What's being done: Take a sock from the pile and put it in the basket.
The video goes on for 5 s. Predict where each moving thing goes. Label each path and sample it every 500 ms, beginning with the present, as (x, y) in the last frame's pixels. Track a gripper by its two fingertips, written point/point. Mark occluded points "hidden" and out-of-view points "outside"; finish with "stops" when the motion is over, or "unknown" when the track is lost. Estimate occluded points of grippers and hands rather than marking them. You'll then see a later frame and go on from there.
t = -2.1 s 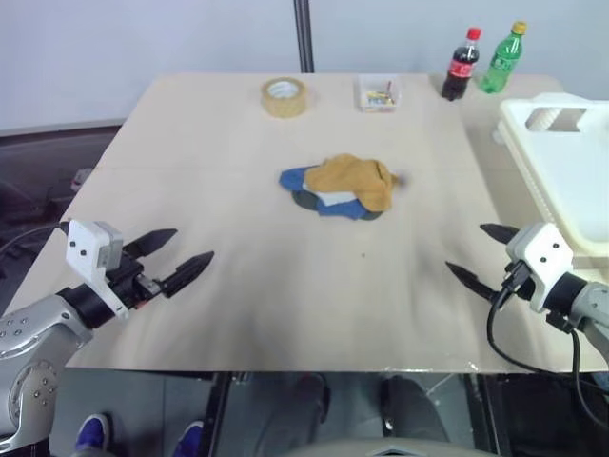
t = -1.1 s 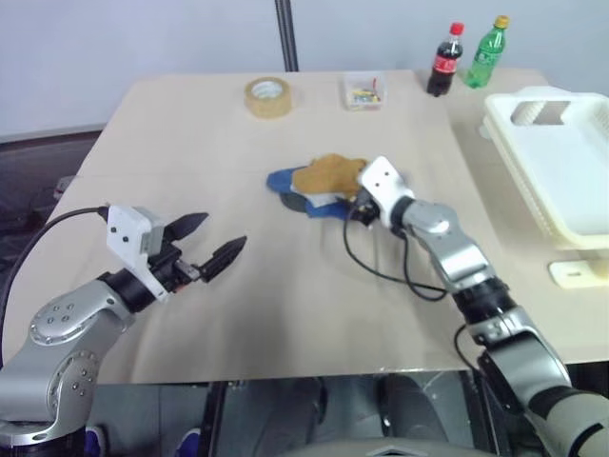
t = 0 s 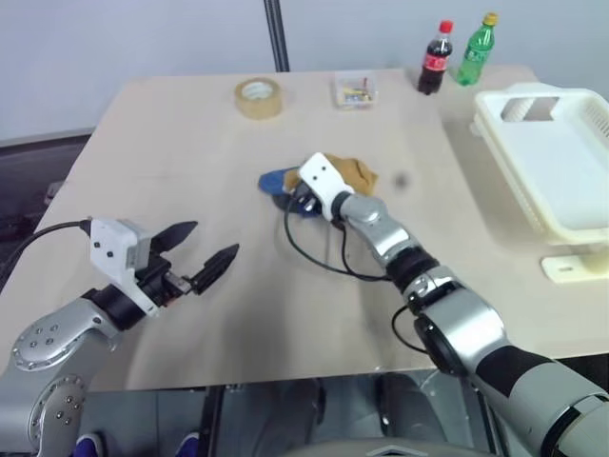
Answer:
mustard yellow sock: (327, 178) (321, 178) (319, 178) (316, 179) (314, 179) (317, 186) (324, 221) (319, 263) (326, 263) (334, 269) (338, 277)
mustard yellow sock: (344, 180) (338, 180) (335, 181) (333, 181) (331, 182) (332, 182) (337, 180) (341, 180) stops
light gray sock: (323, 189) (317, 189) (314, 190) (312, 190) (310, 190) (311, 190) (315, 189) (319, 189) stops
blue sock: (304, 192) (297, 193) (294, 194) (292, 194) (290, 194) (291, 194) (296, 193) (300, 192) stops
dark green sock: (316, 203) (310, 203) (308, 204) (305, 205) (304, 205) (304, 205) (309, 204) (313, 203) stops
left gripper: (198, 222)/(239, 244) (188, 224)/(231, 245) (188, 223)/(231, 245) (189, 223)/(232, 245) (184, 228)/(228, 249) (184, 228)/(228, 249) (203, 225)/(243, 248) (243, 238)/(271, 264) (295, 261)/(317, 288) (298, 269)/(310, 283) (295, 275)/(304, 284)
right gripper: (287, 193)/(304, 177) (287, 192)/(296, 183) (290, 196)/(296, 188) (290, 201)/(297, 191) (286, 195)/(295, 185) (295, 202)/(300, 197) (331, 239)/(335, 235) (318, 280)/(324, 263) (350, 234)/(363, 223) (363, 249)/(373, 241) (379, 264)/(390, 253)

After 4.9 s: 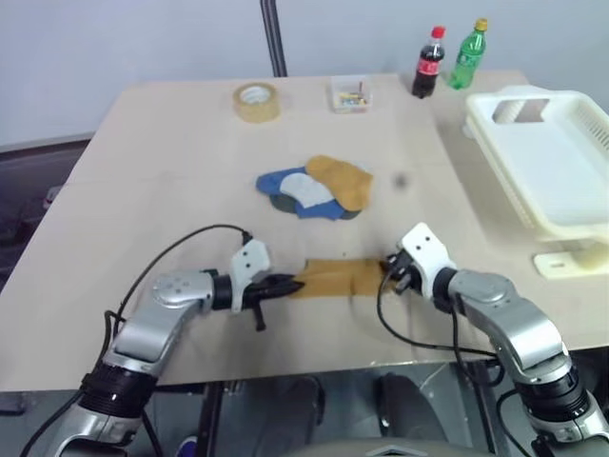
mustard yellow sock: (341, 278) (328, 271) (330, 270) (262, 251) (281, 240) (354, 252) (362, 249) (344, 283) (345, 283) (345, 283) (341, 285)
left gripper: (297, 277)/(305, 284) (286, 267)/(296, 284) (278, 275)/(288, 288) (209, 247)/(213, 250) (259, 222)/(262, 226) (346, 223)/(350, 227) (330, 244)/(334, 248) (301, 281)/(304, 285) (285, 269)/(306, 286) (257, 234)/(279, 250) (255, 237)/(278, 251)
right gripper: (380, 265)/(386, 258) (378, 263)/(406, 231) (395, 282)/(420, 242) (397, 288)/(421, 245) (391, 282)/(416, 245) (382, 278)/(410, 247) (385, 263)/(397, 255) (371, 290)/(382, 280) (370, 271)/(375, 243) (352, 206)/(365, 182) (349, 213)/(362, 193)

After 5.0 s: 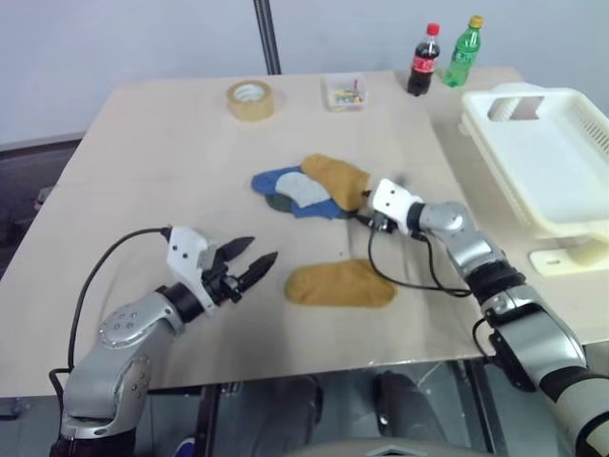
mustard yellow sock: (338, 180) (337, 179) (340, 184) (340, 185) (341, 187) (369, 228) (404, 245) (404, 241) (403, 238) (402, 231) (393, 235)
light gray sock: (316, 189) (315, 189) (316, 191) (316, 192) (317, 192) (332, 198) stops
blue sock: (297, 192) (296, 192) (298, 195) (298, 196) (299, 197) (315, 200) stops
dark green sock: (310, 203) (309, 203) (309, 206) (309, 207) (308, 208) (313, 216) (323, 216) stops
left gripper: (255, 237)/(278, 251) (259, 234)/(284, 250) (261, 235)/(285, 250) (262, 235)/(286, 250) (263, 234)/(287, 249) (279, 233)/(301, 251) (323, 223)/(342, 243) (357, 217)/(374, 235) (372, 215)/(384, 226) (375, 209)/(383, 213) (373, 222)/(377, 224)
right gripper: (349, 213)/(362, 193) (355, 206)/(359, 201) (354, 208)/(357, 204) (351, 213)/(354, 208) (349, 216)/(352, 211) (393, 265)/(395, 261) (441, 275)/(442, 271) (440, 258)/(451, 248) (438, 254)/(453, 239) (435, 255)/(454, 237) (416, 240)/(435, 229)

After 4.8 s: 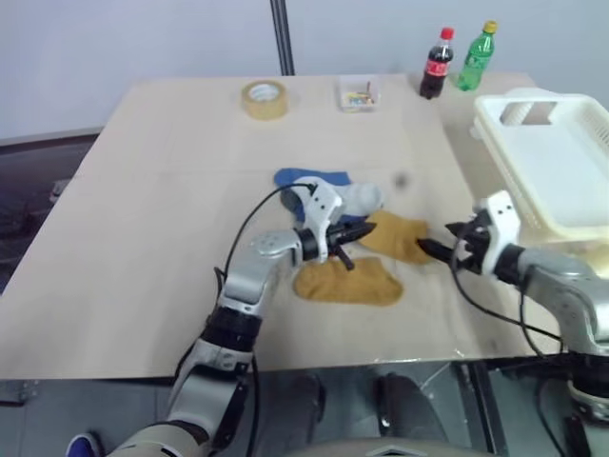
mustard yellow sock: (348, 282) (348, 282) (348, 282) (348, 282) (347, 283) (349, 282) (366, 281) (384, 281) (383, 281) (385, 282) (415, 218)
mustard yellow sock: (393, 236) (393, 234) (352, 264) (349, 273) (346, 280) (348, 279) (366, 278) (384, 278) (383, 278) (385, 280) (415, 216)
left gripper: (373, 223)/(377, 225) (373, 221)/(377, 223) (306, 250)/(312, 254) (300, 257)/(315, 271) (288, 267)/(309, 285) (299, 271)/(320, 293) (338, 271)/(356, 297) (381, 272)/(395, 300) (365, 267)/(377, 296) (313, 257)/(325, 290) (314, 216)/(324, 254)
right gripper: (416, 241)/(444, 226) (417, 238)/(422, 234) (383, 262)/(392, 254) (379, 270)/(393, 253) (381, 271)/(393, 250) (373, 284)/(379, 274) (382, 290)/(385, 284) (402, 295)/(407, 287) (387, 282)/(408, 262) (376, 277)/(400, 258) (410, 214)/(423, 203)

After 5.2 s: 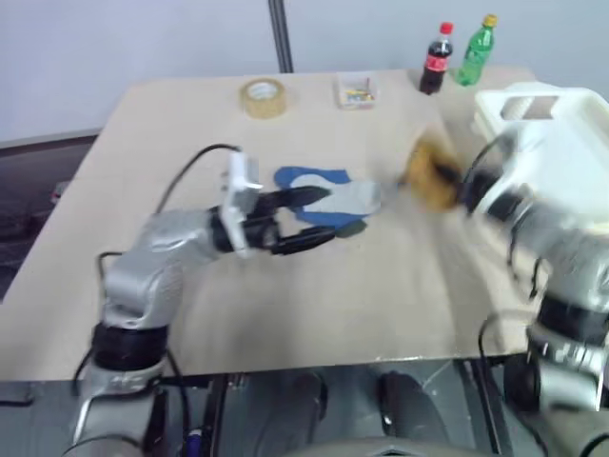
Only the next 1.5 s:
mustard yellow sock: (433, 174) (469, 160) (505, 146) (520, 141)
mustard yellow sock: (433, 172) (469, 159) (505, 145) (520, 140)
left gripper: (332, 191)/(341, 232) (344, 179)/(358, 215) (356, 167)/(375, 198) (357, 162)/(379, 190)
right gripper: (433, 171)/(441, 162) (471, 151)/(477, 136) (509, 130)/(514, 111) (524, 131)/(516, 98)

